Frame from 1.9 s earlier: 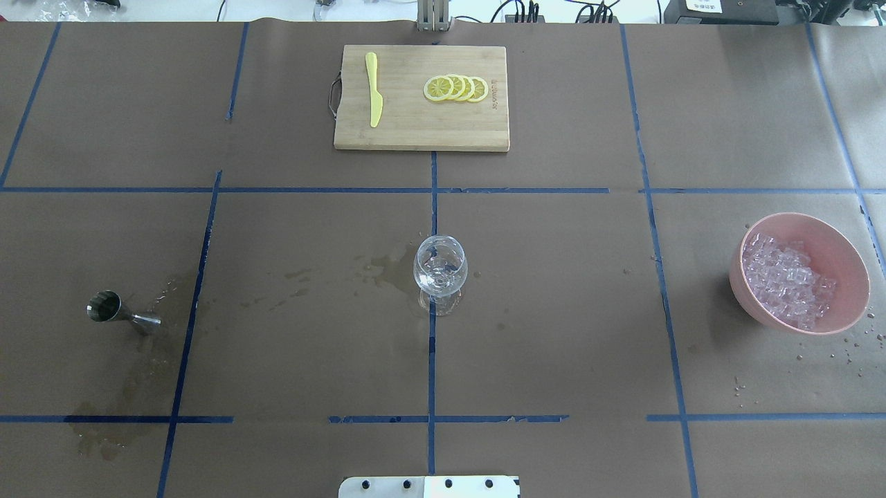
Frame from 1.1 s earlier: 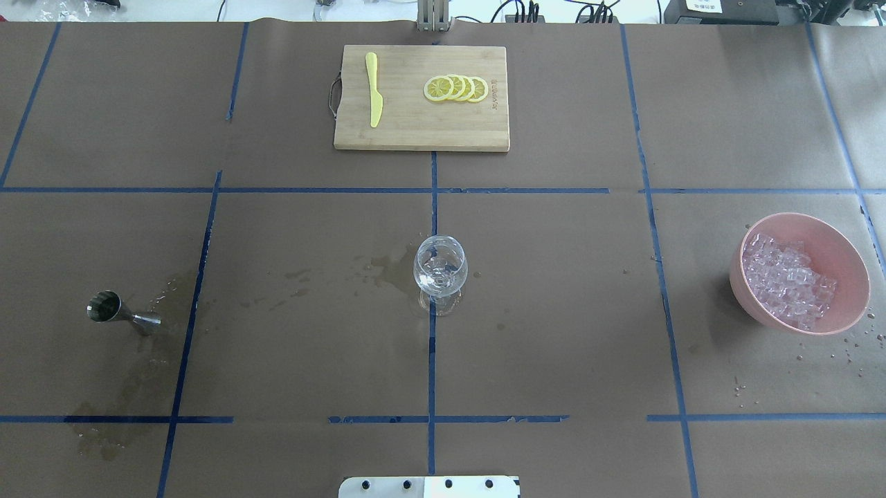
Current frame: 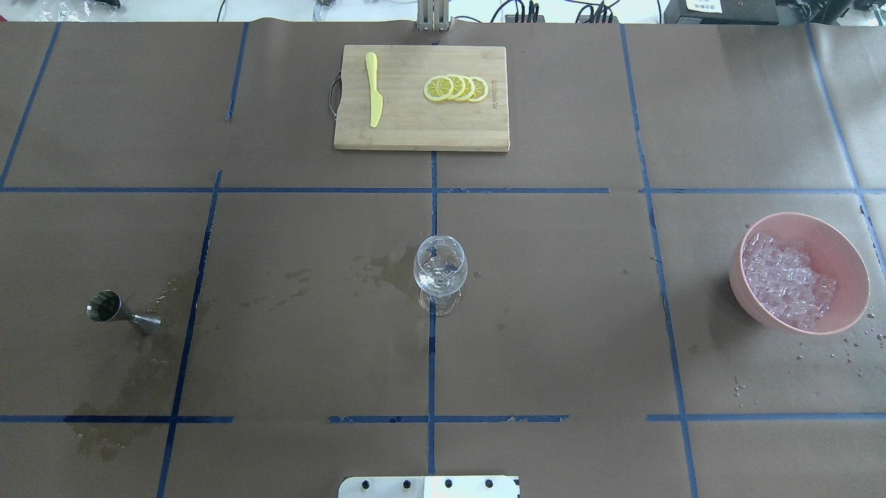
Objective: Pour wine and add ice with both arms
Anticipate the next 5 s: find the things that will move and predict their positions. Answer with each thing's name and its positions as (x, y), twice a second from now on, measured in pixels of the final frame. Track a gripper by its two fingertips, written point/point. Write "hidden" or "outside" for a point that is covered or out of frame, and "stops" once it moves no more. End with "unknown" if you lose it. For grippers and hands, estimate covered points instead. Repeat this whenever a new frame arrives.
robot's left gripper: outside outside outside outside outside/(16, 304) (6, 319)/(56, 348) (62, 344)/(109, 368) (92, 345)/(141, 362) (91, 329)/(141, 341) (105, 318)/(156, 328) (100, 300)/(153, 307)
robot's right gripper: outside outside (885, 161)/outside (862, 174)/outside (860, 184)/outside (860, 186)/outside (862, 189)/outside (865, 196)/outside stops

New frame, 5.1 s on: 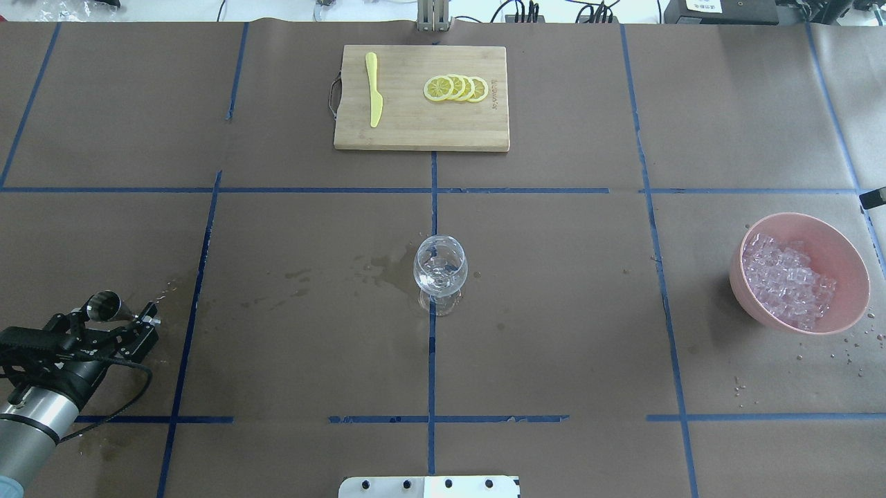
steel jigger: (123, 313) (124, 313) (121, 307) (119, 302) (124, 288) (150, 276) (202, 268) (279, 256) (345, 242) (386, 229) (396, 224)
robot's left gripper: (102, 299)/(153, 306) (121, 297)/(160, 301) (131, 292)/(143, 293) (129, 288)/(140, 289) (132, 272)/(144, 272) (173, 256)/(185, 258) (243, 243)/(256, 246) (313, 233)/(325, 238) (359, 220)/(371, 228) (386, 210)/(397, 219) (395, 201)/(404, 212)

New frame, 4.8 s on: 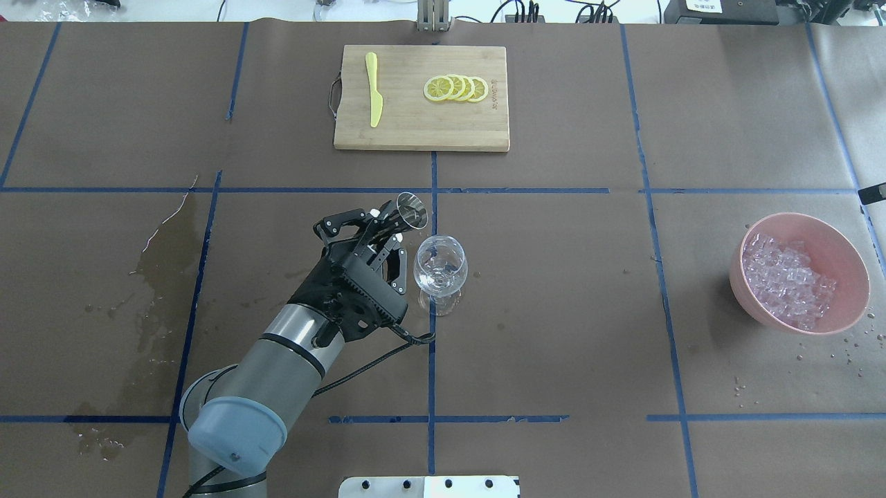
steel jigger: (396, 223) (397, 227) (397, 230) (396, 236) (394, 241) (389, 235) (383, 222) (347, 216) (275, 220) (202, 223) (130, 222)
robot's left gripper: (392, 204)/(402, 214) (394, 203)/(401, 214) (387, 208)/(392, 219) (389, 215)/(392, 227) (399, 220)/(400, 233) (399, 214)/(398, 227) (393, 203)/(396, 216) (352, 195)/(359, 206) (288, 209)/(298, 219) (212, 216)/(223, 223) (138, 204)/(151, 208)

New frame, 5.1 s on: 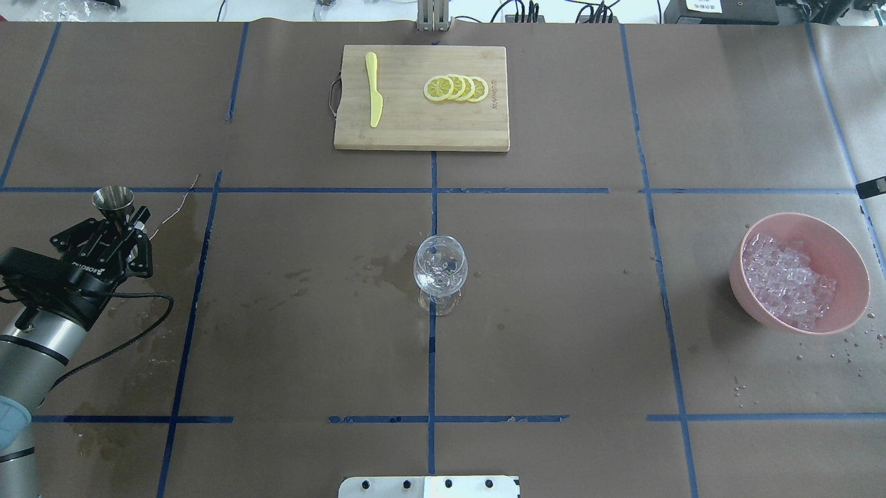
steel jigger: (122, 221) (126, 238) (130, 254) (127, 262) (131, 267) (133, 271) (133, 276) (134, 279) stops
robot's left gripper: (135, 205)/(148, 209) (150, 232)/(162, 235) (142, 239)/(154, 242) (137, 246)/(152, 249) (138, 251)/(155, 255) (147, 260)/(159, 263) (143, 261)/(160, 266) (137, 262)/(159, 268) (128, 266)/(160, 275) (99, 285)/(148, 305) (37, 304)/(85, 333)

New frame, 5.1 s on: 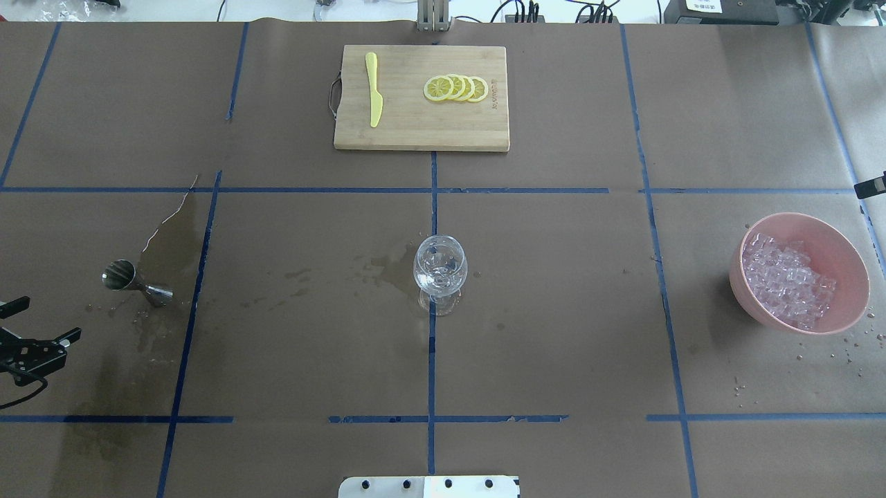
clear ice cube: (784, 278) (784, 278) (784, 278) (784, 278) (784, 278) (779, 268) (743, 236) (633, 217) (502, 229) (434, 243) (431, 252)
robot's left gripper: (30, 303)/(77, 333) outside/(14, 312) outside outside outside outside outside outside stops
robot's right gripper: (859, 186)/outside (833, 186)/(872, 187) (804, 226)/(849, 230) (787, 257)/(836, 263) (779, 270)/(826, 274) (788, 269)/(803, 270) (748, 224)/(762, 226) (602, 205)/(616, 212) (457, 223)/(473, 233) (427, 237)/(443, 247) (434, 233)/(474, 256)

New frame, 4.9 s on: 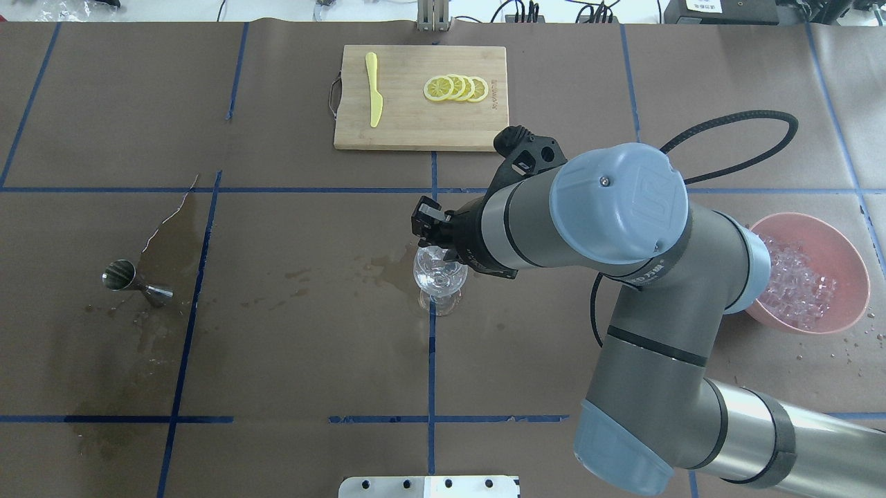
clear ice cube: (431, 250) (436, 259) (440, 267) stops
robot's right gripper: (428, 235)/(464, 255) (524, 215)/(579, 239) (708, 186)/(765, 194) (866, 167)/outside outside outside outside outside outside outside outside

